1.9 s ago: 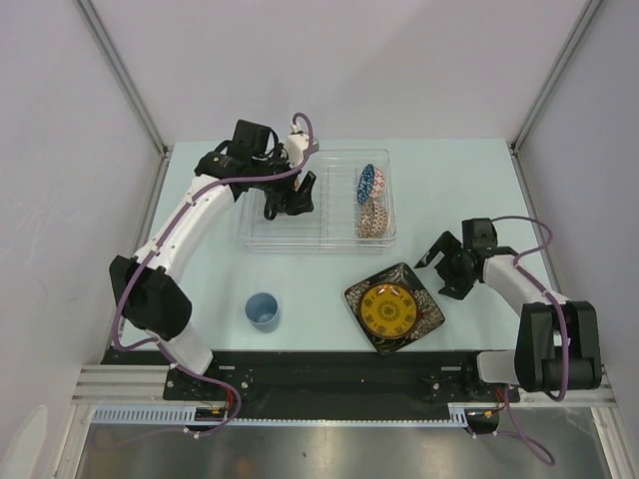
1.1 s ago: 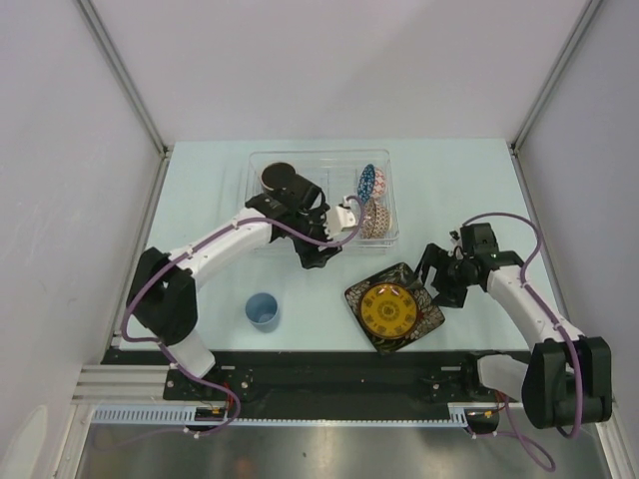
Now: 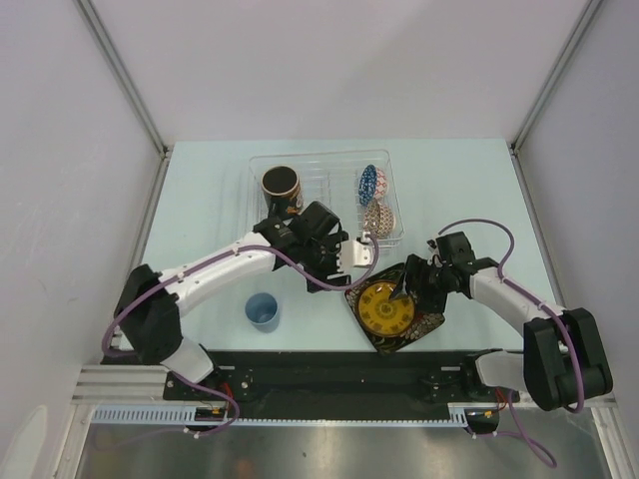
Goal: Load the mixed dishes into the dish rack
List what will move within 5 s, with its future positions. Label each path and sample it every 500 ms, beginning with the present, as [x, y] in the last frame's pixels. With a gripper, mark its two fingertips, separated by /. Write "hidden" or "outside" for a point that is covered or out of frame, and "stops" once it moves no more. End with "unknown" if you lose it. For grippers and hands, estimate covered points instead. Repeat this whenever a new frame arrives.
round yellow plate: [385, 308] [384, 307] [378, 304] [376, 302] [373, 300] [373, 300] [378, 301] [382, 281] [372, 208] [343, 149] [337, 163]
robot's left gripper: [330, 261]/[332, 287] [340, 268]/[341, 292] [342, 274]/[343, 297] [342, 274]/[342, 297] [341, 282]/[340, 305] [341, 284]/[340, 307] [349, 275]/[348, 299] [347, 239]/[351, 263] [261, 150]/[280, 170] [246, 161]/[266, 174] [249, 165]/[267, 173]
robot's right gripper: [390, 298]/[413, 309] [392, 299]/[411, 309] [388, 296]/[403, 303] [386, 289]/[401, 296] [382, 280]/[392, 285] [381, 277]/[387, 279] [380, 295]/[382, 296] [385, 280]/[387, 280] [384, 190]/[387, 188] [342, 138]/[343, 134] [338, 159]/[338, 155]

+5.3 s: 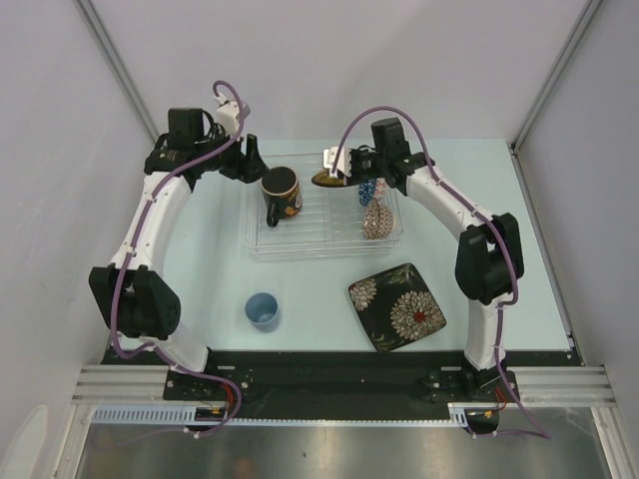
round yellow plate: [336, 179] [338, 184] [340, 187] [341, 187] [339, 188] [338, 192] stops
black square floral plate: [396, 307] [396, 307] [396, 307] [396, 307] [396, 307] [396, 307] [396, 307] [396, 307] [396, 307] [389, 308] [380, 309]
robot's left gripper: [251, 163]/[269, 170] [249, 163]/[267, 170] [246, 165]/[265, 171] [246, 165]/[264, 172] [245, 165]/[263, 171] [245, 163]/[263, 170] [246, 163]/[264, 170] [262, 161]/[278, 176] [308, 214]/[316, 237] [319, 241]/[320, 266] [321, 263]/[321, 286]
robot's right gripper: [336, 172]/[336, 168] [335, 176]/[335, 173] [340, 181]/[340, 178] [340, 181]/[340, 178] [340, 179]/[341, 173] [344, 193]/[354, 164] [352, 177]/[367, 145] [407, 237]/[435, 244] [414, 284]/[438, 303] [413, 286]/[437, 306] [393, 295]/[414, 307]

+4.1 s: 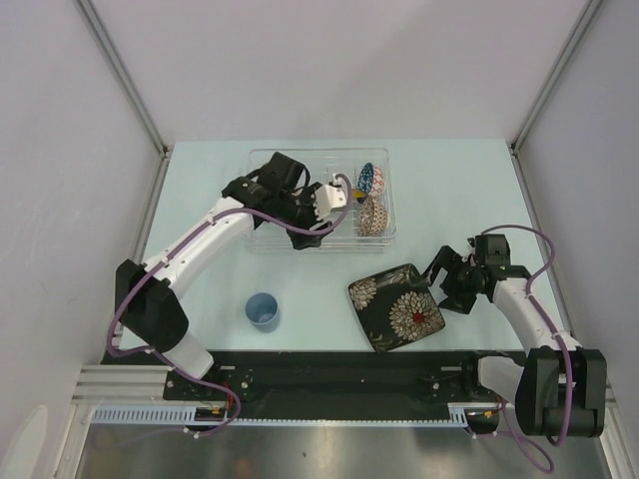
black square floral plate: [396, 307] [387, 308] [379, 309] [370, 309] [362, 303] [370, 291] [362, 263] [358, 211] [341, 188] [332, 192] [331, 200]
robot's left gripper: [314, 220]/[320, 244] [319, 244]/[320, 269] [322, 262]/[322, 285] [321, 260]/[322, 283] [319, 260]/[319, 283] [318, 209]/[325, 230] [284, 166]/[300, 180] [261, 171]/[278, 180] [228, 174]/[246, 179] [223, 177]/[240, 180] [222, 177]/[239, 180]
robot's right gripper: [414, 284]/[438, 304] [410, 288]/[432, 306] [392, 296]/[414, 308] [381, 310]/[402, 321] [386, 322]/[386, 322] [401, 306]/[401, 306] [397, 272]/[397, 272] [399, 203]/[399, 203] [371, 164]/[371, 164] [361, 168]/[362, 168] [354, 179]/[354, 179]

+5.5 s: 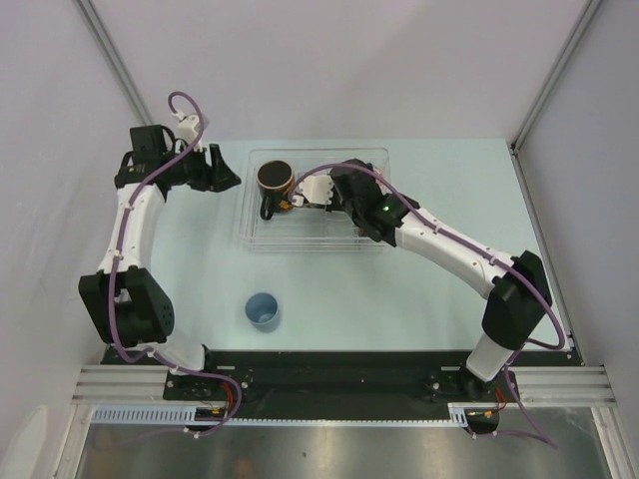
robot's right gripper: [354, 181]/[354, 181] [349, 177]/[349, 177] [353, 176]/[353, 176] [358, 186]/[358, 186] [360, 187]/[360, 187] [356, 191]/[356, 190] [350, 192]/[350, 192] [347, 197]/[347, 195] [351, 205]/[352, 196] [359, 205]/[360, 199] [358, 218]/[369, 186]

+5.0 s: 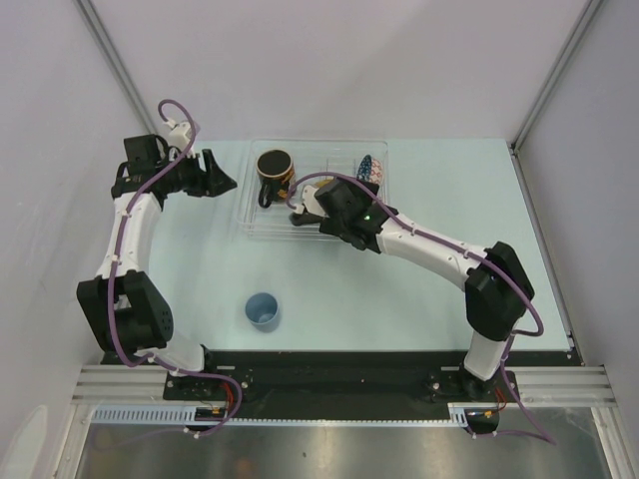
robot's left gripper: [219, 182]/[235, 183] [219, 182]/[235, 183] [219, 181]/[235, 183] [219, 179]/[235, 180] [217, 174]/[234, 175] [218, 176]/[235, 177] [218, 176]/[235, 177] [219, 175]/[235, 176] [235, 193]/[250, 193] [242, 200]/[258, 200] [240, 214]/[255, 216]
robot's right gripper: [359, 218]/[369, 185] [356, 216]/[368, 183] [359, 216]/[383, 187] [379, 97]/[418, 86] [342, 203]/[364, 177] [342, 208]/[362, 175] [335, 231]/[348, 197] [333, 232]/[341, 204] [334, 221]/[335, 211] [336, 222]/[338, 209] [338, 218]/[340, 205]

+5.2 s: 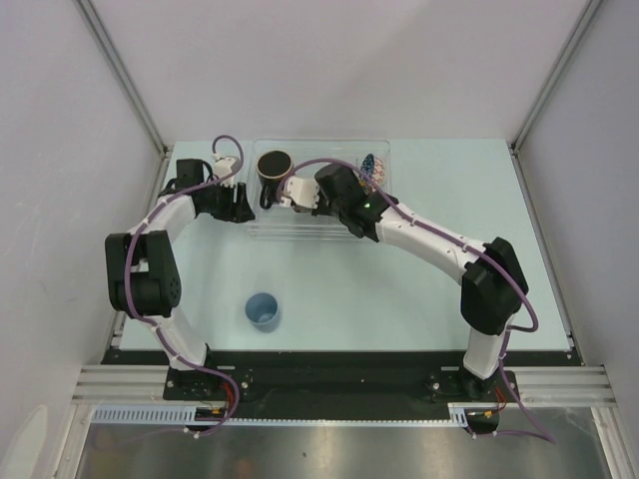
round yellow plate: [342, 184] hidden hidden hidden [336, 185] [336, 185] [336, 184] [335, 184] [332, 183] [328, 181] [326, 183]
black square floral plate: [329, 203] [329, 198] [329, 197] [326, 200] [321, 206] [324, 205] [326, 204] [324, 205] [319, 208] stops
clear dish rack: [319, 190] [316, 191] [316, 191] [316, 191] [315, 191] [315, 191] [315, 191] [314, 190] [313, 189] [308, 187] [306, 187]
black and orange mug: [276, 177] [271, 179] [271, 180] [270, 179] [270, 179] [270, 179] [269, 179] [268, 179] [267, 178] [263, 177] [261, 177]
blue and red patterned bowl: [372, 173] [369, 174] [369, 174] [369, 173] [368, 173] [367, 173] [367, 173] [366, 172] [363, 170] stops
robot's left gripper: [239, 213]/[253, 217] [237, 212]/[249, 217] [236, 212]/[249, 218] [236, 212]/[249, 218] [236, 212]/[249, 218] [236, 212]/[248, 217] [234, 212]/[247, 217] [234, 211]/[246, 217] [232, 211]/[245, 217] [230, 210]/[242, 215] [228, 209]/[241, 214]
robot's right gripper: [338, 195]/[339, 189] [340, 183]/[341, 180] [341, 179]/[342, 176] [339, 180]/[339, 177] [335, 182]/[336, 180] [339, 185]/[340, 183] [340, 187]/[342, 183] [336, 198]/[339, 189] [329, 201]/[333, 191] [332, 199]/[333, 197] [330, 202]/[331, 198]

